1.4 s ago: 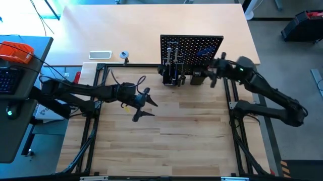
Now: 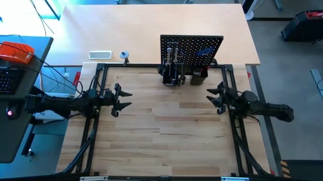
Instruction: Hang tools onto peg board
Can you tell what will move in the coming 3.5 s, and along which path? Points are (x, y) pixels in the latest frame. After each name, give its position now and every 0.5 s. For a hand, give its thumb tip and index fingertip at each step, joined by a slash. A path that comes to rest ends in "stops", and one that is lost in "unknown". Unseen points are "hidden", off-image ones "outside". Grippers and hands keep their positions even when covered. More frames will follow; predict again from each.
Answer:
human hand: outside outside outside outside outside outside (0, 135)/(3, 125) (0, 112)/(7, 105)

